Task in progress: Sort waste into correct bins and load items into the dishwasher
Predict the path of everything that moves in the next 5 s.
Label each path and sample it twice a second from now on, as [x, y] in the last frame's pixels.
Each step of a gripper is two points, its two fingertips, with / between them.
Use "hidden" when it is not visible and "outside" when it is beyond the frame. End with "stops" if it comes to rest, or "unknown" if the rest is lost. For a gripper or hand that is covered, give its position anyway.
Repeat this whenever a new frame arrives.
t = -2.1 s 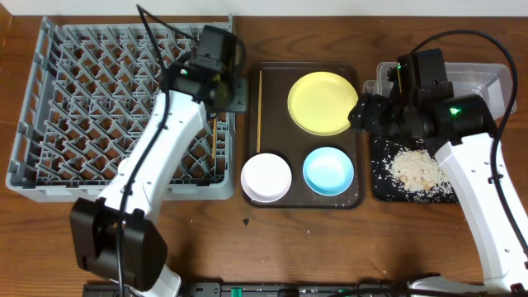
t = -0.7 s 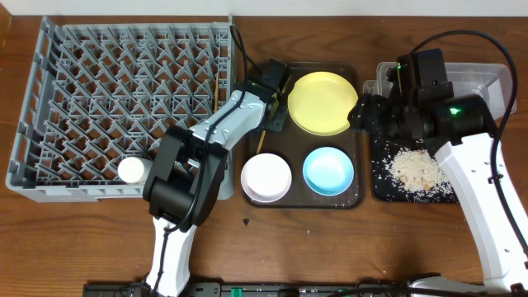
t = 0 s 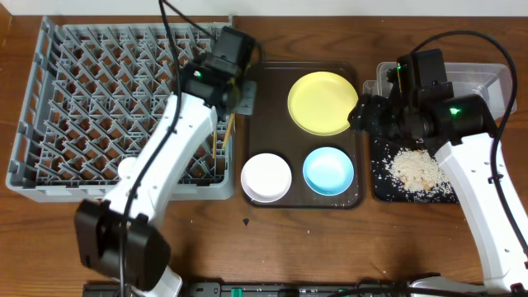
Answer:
wooden chopstick: [233, 106] [313, 130] [333, 110] [333, 110] [333, 110] [333, 109] [313, 104] [223, 86] [211, 86] [220, 102] [224, 110]
robot's left gripper: [229, 94]/[233, 94] [220, 109]/[226, 109] [278, 107]/[294, 115] [303, 91]/[320, 102] [330, 102]/[345, 113] [329, 117]/[336, 121] [318, 98]/[319, 99] [222, 81]/[224, 81] [213, 96]/[215, 96] [209, 106]/[223, 106] [243, 105]/[262, 108]
robot's right gripper: [350, 117]/[382, 128] [350, 117]/[382, 128] [350, 118]/[382, 128] [430, 114]/[459, 139] [432, 124]/[461, 150] [431, 127]/[460, 153] [431, 127]/[460, 152] [432, 122]/[461, 148] stops

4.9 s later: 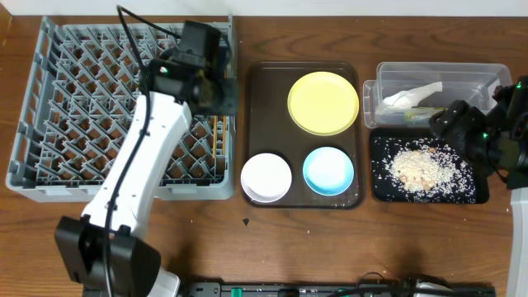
light blue bowl: [328, 171] [325, 170] [323, 170] [285, 128] hidden hidden [168, 101] [185, 112] [191, 114] stops
pale pink bowl: [266, 177] [266, 178] [266, 179] [266, 179] [266, 179] [266, 179] [266, 179] [266, 179] [269, 179] [277, 178] [299, 178]
robot's left gripper: [227, 98]/[243, 100] [300, 141]/[321, 151] [305, 162]/[307, 163] [262, 115]/[263, 116] [148, 97]/[149, 97] [140, 92]/[141, 92] [155, 93]/[157, 94] [185, 103]/[205, 109] [249, 127]/[270, 132] [287, 177]/[288, 178] [312, 177]/[322, 181]

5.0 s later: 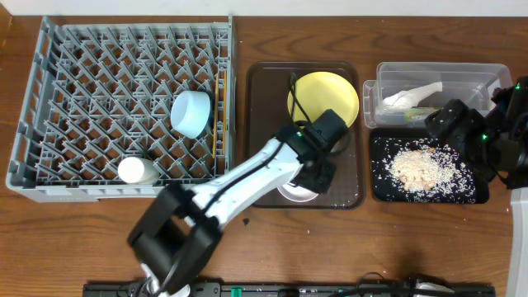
pale pink bowl: [299, 178] [300, 177] [292, 168] [281, 157] [146, 115] [103, 104] [112, 105] [126, 106] [143, 111] hidden hidden
robot's left gripper: [316, 178]/[325, 182] [268, 164]/[284, 168] [279, 176]/[287, 178] [263, 153]/[264, 154] [117, 106]/[119, 106] [84, 103]/[85, 103] [98, 104]/[99, 104] [113, 97]/[127, 101] [141, 87]/[164, 90] [140, 104]/[174, 101] [161, 121]/[199, 121]
robot's right gripper: [428, 119]/[464, 150] [428, 119]/[464, 150] [428, 119]/[464, 150] [428, 119]/[464, 150] [428, 119]/[464, 150] [428, 119]/[464, 150] [428, 119]/[464, 150] [428, 119]/[464, 150] [428, 119]/[464, 150] [428, 119]/[464, 150] [361, 124]/[387, 135]

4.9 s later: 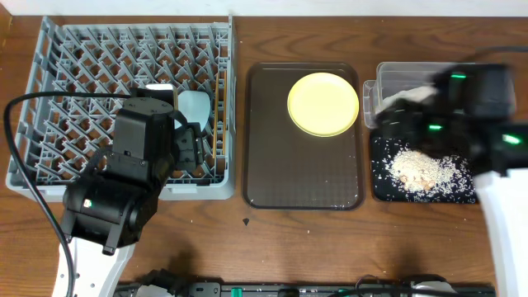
yellow plate: [323, 103] [322, 102] [321, 101] [294, 126] [295, 112] [285, 133] [229, 123] [154, 107] hidden [92, 109] hidden
robot's left gripper: [161, 121]/[198, 121] [162, 126]/[199, 126] [162, 127]/[200, 128] [163, 128]/[200, 128] [204, 115]/[243, 120] [227, 118]/[261, 128] [241, 123]/[245, 124] [123, 101]/[129, 101] [87, 93]/[92, 94] [88, 94]/[102, 97] [74, 89]/[106, 92]
robot's right gripper: [375, 119]/[403, 132] [316, 117]/[339, 132] [314, 127]/[330, 139] [326, 139]/[326, 139] [334, 107]/[334, 107] [324, 111]/[324, 111] [310, 110]/[316, 103] [314, 113]/[349, 96] [316, 111]/[351, 94] [316, 113]/[352, 96] [317, 117]/[352, 100]

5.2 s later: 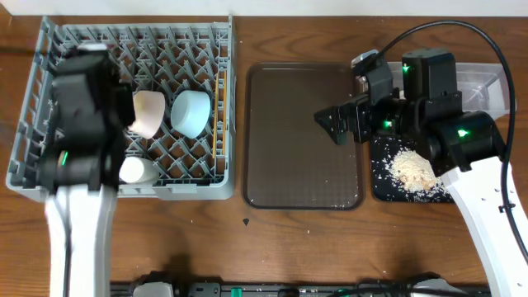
robot's left gripper: [71, 87]/[113, 85] [72, 139]/[131, 135] [75, 148]/[134, 145] [75, 148]/[134, 145] [77, 148]/[136, 145] [76, 148]/[136, 145] [76, 148]/[136, 145] [75, 138]/[135, 135] [109, 152]/[157, 146] [121, 164]/[164, 157] [128, 169]/[169, 162]
robot's right gripper: [317, 116]/[352, 101] [337, 122]/[377, 101] [336, 126]/[377, 105] [348, 156]/[390, 123] [370, 181]/[414, 168] [374, 175]/[419, 164] stops

